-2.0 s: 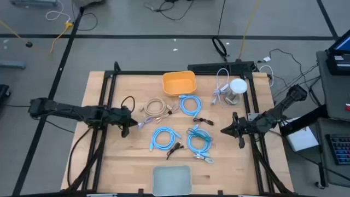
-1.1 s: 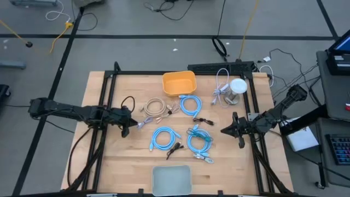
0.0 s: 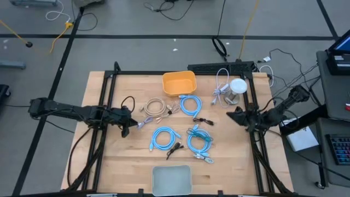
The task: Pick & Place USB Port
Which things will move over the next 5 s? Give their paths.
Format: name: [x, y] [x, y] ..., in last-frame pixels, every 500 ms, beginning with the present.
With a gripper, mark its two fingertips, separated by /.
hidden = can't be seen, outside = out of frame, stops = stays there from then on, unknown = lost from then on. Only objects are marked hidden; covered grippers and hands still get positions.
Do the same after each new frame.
robot's left gripper: [138, 124]/[138, 125] [138, 123]/[138, 124] [144, 101]/[144, 102] [105, 67]/[104, 69] [130, 86]/[130, 87] [123, 100]/[125, 103] [123, 109]/[131, 112] [140, 109]/[145, 108] [144, 113]/[150, 113] stops
robot's right gripper: [227, 113]/[227, 113] [237, 108]/[236, 107] [235, 95]/[236, 91] [234, 91]/[237, 88] [233, 92]/[236, 89] [231, 94]/[234, 91] stops

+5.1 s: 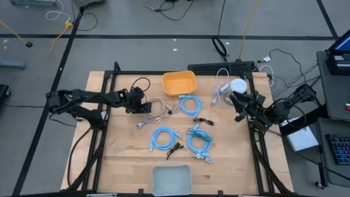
beige coiled cable: [155, 107] [161, 112] [162, 104] [165, 90] [171, 81] [174, 83] [176, 79] [178, 75] stops
pink bundled USB cable: [169, 113] [169, 122] [169, 126] stops
robot's left gripper: [145, 112]/[151, 112] [150, 113]/[151, 112] [148, 106]/[149, 106] [156, 82]/[156, 82] [161, 70]/[161, 70] [166, 76]/[166, 76] [169, 62]/[169, 62] [168, 63]/[168, 63] [170, 66]/[170, 66] [171, 70]/[171, 70] [171, 69]/[171, 69]
robot's right gripper: [230, 96]/[232, 92] [227, 98]/[230, 94] [227, 98]/[230, 94] [224, 101]/[226, 98] [221, 103]/[223, 100] stops

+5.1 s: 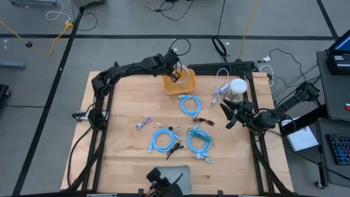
beige coiled cable: [180, 75] [181, 76] [181, 76] [181, 77] [179, 80] [178, 83] stops
robot's left gripper: [170, 68]/[170, 68] [171, 69]/[171, 69] [173, 71]/[173, 71] [171, 69]/[171, 69] [172, 70]/[174, 72] [181, 87]/[183, 89] [169, 122]/[168, 125] [174, 125]/[174, 128] [181, 122]/[182, 127] [170, 119]/[171, 127] [169, 121]/[170, 127]
robot's right gripper: [221, 104]/[223, 100] [221, 104]/[223, 100] [221, 104]/[223, 100] [221, 104]/[223, 100] [221, 104]/[223, 100] [221, 104]/[223, 100] [216, 111]/[217, 108] [210, 126]/[211, 123] [211, 134]/[211, 130] stops

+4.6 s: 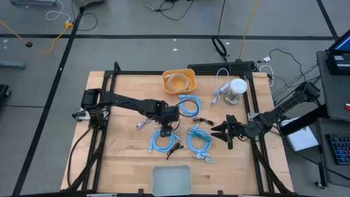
pink bundled USB cable: [169, 129] [169, 129] [169, 129] [169, 128] hidden hidden [170, 172] [169, 173] [169, 173] [171, 176] [173, 178]
robot's left gripper: [169, 120]/[170, 128] [170, 121]/[170, 127] [169, 128]/[169, 134] [171, 128]/[171, 129] [178, 123]/[178, 124] [174, 154]/[174, 155] [174, 174]/[174, 174] [170, 176]/[170, 177] [171, 173]/[171, 175] [170, 174]/[171, 178] [172, 167]/[173, 172]

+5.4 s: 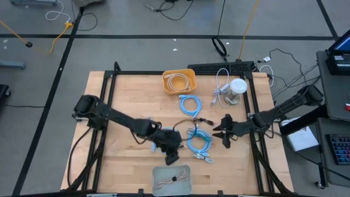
green bundled USB cable: [200, 135] [200, 135] [200, 135] [199, 136] [197, 139] [191, 145] [182, 152] [176, 166] [172, 176] [172, 174] [170, 173]
robot's left gripper: [178, 153]/[179, 158] [178, 130]/[180, 134] [176, 135]/[178, 139] [175, 135]/[177, 140] [174, 134]/[176, 139] [166, 128]/[169, 132] [156, 117]/[159, 121] [153, 112]/[157, 116] [153, 116]/[157, 120] stops
robot's right gripper: [212, 134]/[213, 130] [199, 140]/[199, 135] [200, 139]/[201, 135] [200, 137]/[201, 136] [199, 140]/[199, 140] [192, 144]/[192, 144] [186, 157]/[186, 157] [182, 174]/[182, 174] [176, 178]/[176, 177] [176, 178]/[176, 176] [177, 172]/[178, 167]

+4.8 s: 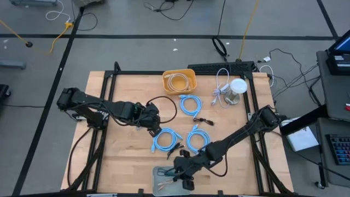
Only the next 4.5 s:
blue coiled cable: [166, 140] [166, 140] [166, 140] [166, 140] [166, 140] [167, 140] [162, 117] [165, 99] [170, 86] [174, 73]
robot's left gripper: [152, 117]/[155, 121] [152, 118]/[155, 122] [149, 132]/[152, 137] [154, 132]/[157, 135] [159, 131]/[162, 134] [160, 133]/[161, 134] [156, 113]/[156, 114] [159, 80]/[160, 80] [170, 75]/[171, 76] [169, 67]/[169, 67]
robot's right gripper: [175, 178]/[175, 173] [182, 151]/[183, 146] [189, 130]/[191, 125] [189, 135]/[191, 131] [188, 139]/[189, 135] [188, 139]/[190, 135] [188, 139]/[190, 135] [187, 131]/[189, 128] [196, 112]/[198, 108] [197, 107]/[199, 103]

